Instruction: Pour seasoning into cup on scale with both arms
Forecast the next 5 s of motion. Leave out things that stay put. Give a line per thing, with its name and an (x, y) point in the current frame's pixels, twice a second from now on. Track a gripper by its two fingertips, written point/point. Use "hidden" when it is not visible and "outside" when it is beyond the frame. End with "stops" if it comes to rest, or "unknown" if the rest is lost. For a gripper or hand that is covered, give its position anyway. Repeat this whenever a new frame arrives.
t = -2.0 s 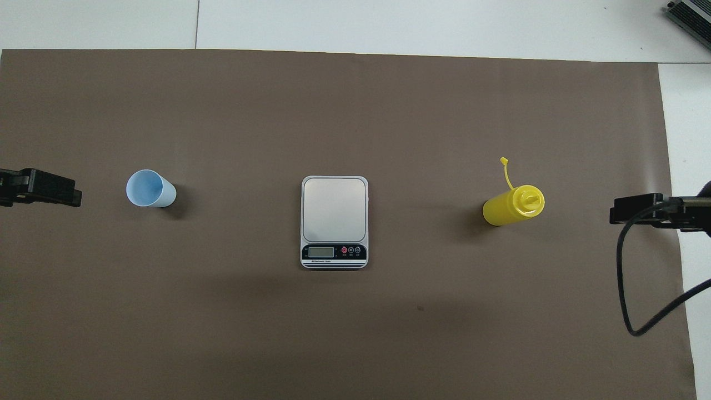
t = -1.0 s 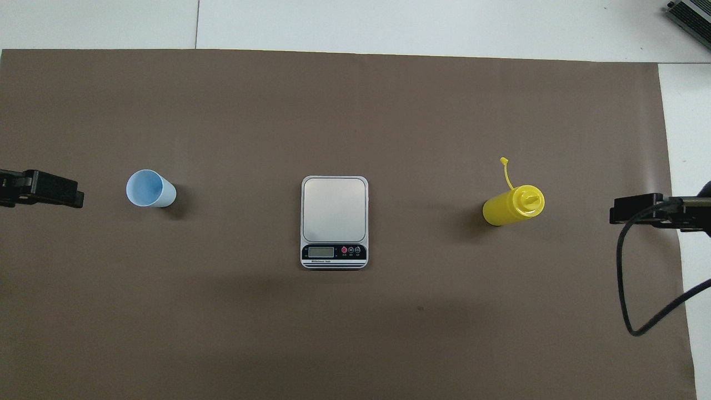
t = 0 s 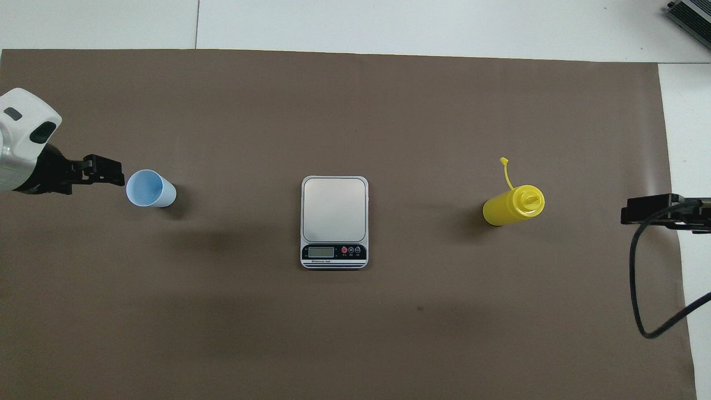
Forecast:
light blue cup: (151, 189) (151, 189) (151, 189) (151, 187) (154, 178) (169, 162) (275, 186) (327, 201) (331, 198) stops
robot's left gripper: (116, 178)/(66, 187) (142, 175)/(99, 185) (150, 187)/(110, 198) (150, 191)/(125, 197) (134, 179)/(133, 180) (151, 165)/(149, 166) (259, 189)/(258, 189) (312, 202)/(311, 202) (317, 198)/(315, 199) (321, 194)/(303, 198) (248, 170)/(200, 177)
robot's right gripper: (695, 224)/(628, 215) (695, 224)/(628, 215) (696, 218)/(629, 209) (677, 191)/(613, 182) (659, 171)/(597, 163) (649, 177)/(587, 168) (638, 192)/(576, 185) (630, 198)/(569, 193) (629, 200)/(568, 195) (628, 203)/(567, 198) (628, 199)/(570, 204)

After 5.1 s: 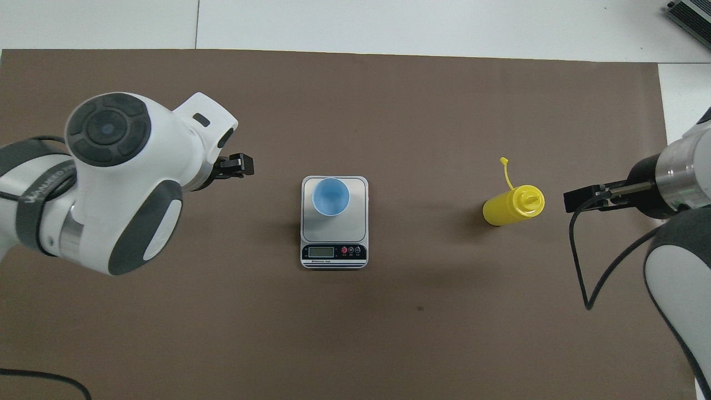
yellow squeeze bottle: (513, 206) (513, 206) (513, 206) (513, 206) (513, 206) (513, 206) (513, 206) (508, 201) (506, 189) (474, 165) (441, 153)
robot's left gripper: (234, 170)/(184, 176) (139, 191)/(79, 190) (99, 196)/(36, 197) (91, 196)/(26, 196) (85, 201)/(19, 202) stops
robot's right gripper: (628, 197)/(571, 204) (629, 191)/(582, 212) (609, 187)/(575, 219) (598, 190)/(572, 225) (590, 188)/(569, 225) (557, 192)/(541, 228) (530, 191)/(514, 225) (507, 186)/(490, 219) (498, 179)/(486, 201) (466, 153)/(452, 174) (439, 139)/(426, 159)

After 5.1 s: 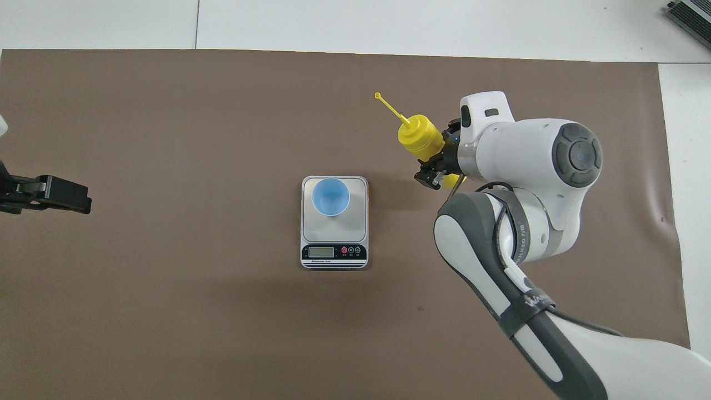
yellow squeeze bottle: (432, 150) (408, 154) (408, 153) (394, 154) (393, 157) (390, 162) (390, 162) (391, 160) (400, 154) (424, 153) (454, 151)
robot's right gripper: (434, 140)/(421, 160) (415, 144)/(404, 166) (412, 133)/(408, 157) (393, 136)/(395, 159) (391, 138)/(397, 161) (388, 145)/(396, 166) (387, 145)/(395, 166) (388, 142)/(396, 164) (396, 137)/(402, 160) (421, 132)/(419, 157) (456, 137)/(447, 161)

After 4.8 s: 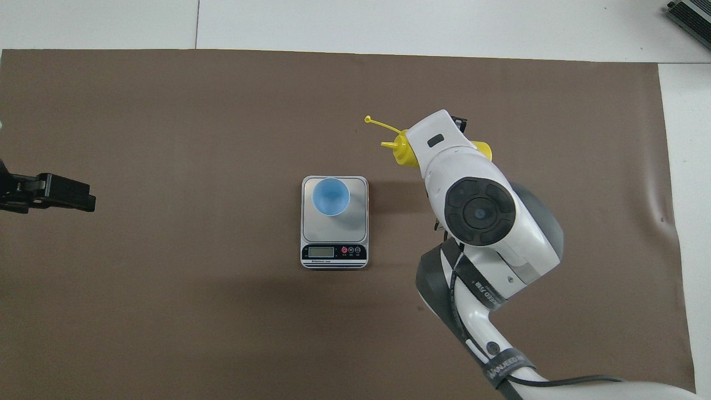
yellow squeeze bottle: (441, 152) (478, 148) (512, 148) (514, 164) (513, 180) (512, 184) (511, 186) (514, 191) stops
robot's right gripper: (445, 135)/(438, 159) (478, 134)/(467, 158) (510, 134)/(499, 157) (511, 151)/(496, 170) (507, 164)/(491, 180) (507, 166)/(489, 184) (518, 163)/(488, 192) (522, 176)/(492, 203) (538, 185)/(506, 209) (551, 186)/(518, 210) (589, 181)/(556, 209)

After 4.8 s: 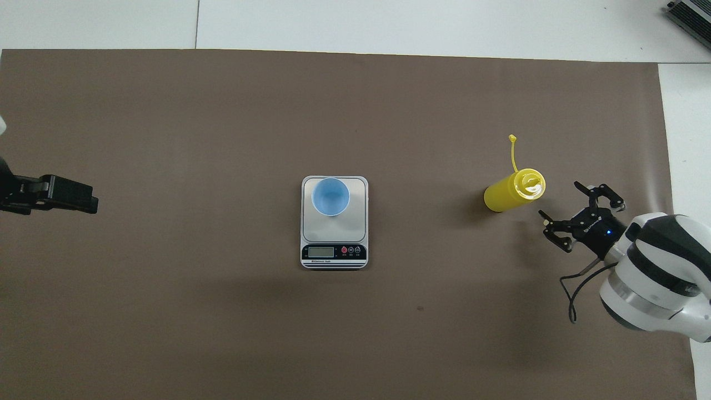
robot's left gripper: (89, 204)/(26, 207) (90, 211)/(27, 212) (93, 214)/(30, 216) (86, 213)/(22, 215) stops
robot's right gripper: (573, 184)/(541, 210) (612, 173)/(580, 204) (636, 150)/(609, 188) (657, 127)/(635, 172) (647, 124)/(623, 171) (639, 143)/(602, 180) (608, 170)/(557, 186) (599, 190)/(544, 194) (607, 192)/(551, 195) (614, 194)/(558, 196) (625, 194)/(568, 195)

